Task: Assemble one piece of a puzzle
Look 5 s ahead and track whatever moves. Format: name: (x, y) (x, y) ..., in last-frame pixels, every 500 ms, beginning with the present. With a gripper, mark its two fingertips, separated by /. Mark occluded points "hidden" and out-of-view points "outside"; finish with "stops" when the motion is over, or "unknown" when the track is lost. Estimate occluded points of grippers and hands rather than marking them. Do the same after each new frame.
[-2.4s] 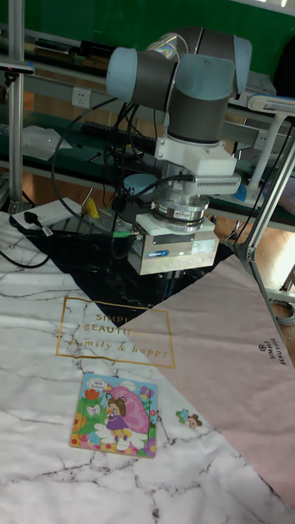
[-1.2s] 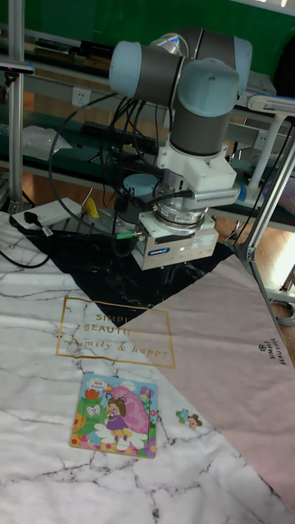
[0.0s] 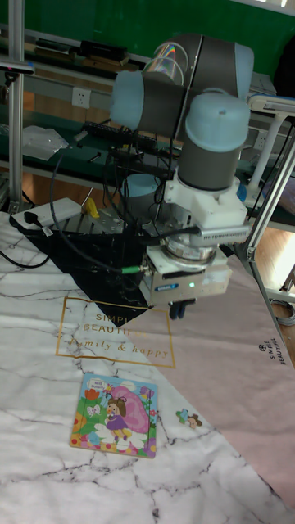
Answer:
robot gripper: (173, 320)/(181, 318) (169, 330)/(177, 329) (165, 341)/(173, 340) (164, 352)/(171, 351) (172, 365)/(179, 364) (180, 379)/(187, 376) (183, 392)/(190, 390) (182, 398)/(189, 397) (177, 396)/(184, 394) (175, 395)/(181, 394) (179, 404)/(184, 400)

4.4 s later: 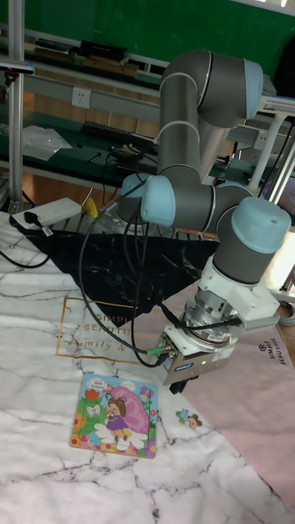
robot gripper: (174, 394)/(180, 392) (178, 402)/(183, 399) (181, 408)/(186, 403) (182, 413)/(187, 406) (184, 419)/(189, 409) (184, 423)/(190, 408) (183, 427)/(191, 407) stops

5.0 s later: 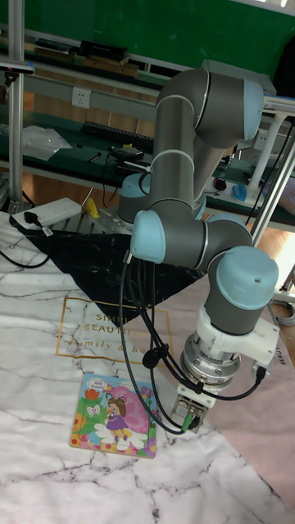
robot gripper: (185, 427)/(193, 407) (185, 427)/(192, 407) (184, 427)/(192, 408) (184, 426)/(191, 409) (185, 424)/(190, 411) (185, 424)/(190, 412) (185, 423)/(190, 413) (186, 423)/(190, 413) (185, 422)/(190, 412) (181, 419)/(186, 409) (178, 416)/(183, 406)

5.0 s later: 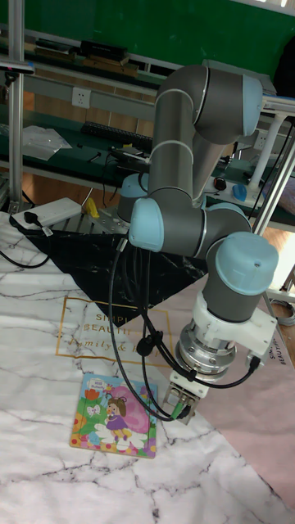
small cartoon jigsaw piece: (182, 411) hidden hidden hidden hidden hidden (115, 405) (113, 406) (112, 406) (110, 406) (109, 405)
robot gripper: (178, 416)/(183, 406) (166, 415)/(169, 405) (153, 414)/(155, 404) (143, 413)/(143, 403) (136, 412)/(133, 402) (130, 410)/(124, 401) (125, 410)/(117, 401) (122, 410)/(115, 401) (120, 411)/(113, 402) (117, 411)/(111, 402) (115, 410)/(109, 402)

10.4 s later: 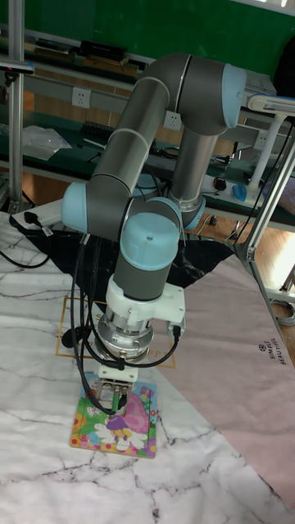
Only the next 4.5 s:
robot gripper: (111, 411)/(112, 401) (110, 409)/(112, 399) (110, 408)/(111, 398) (109, 406)/(111, 396) (107, 405)/(109, 394) (106, 403)/(108, 393) (105, 402)/(107, 392) (105, 402)/(107, 392) (104, 404)/(107, 392) (104, 406)/(108, 391)

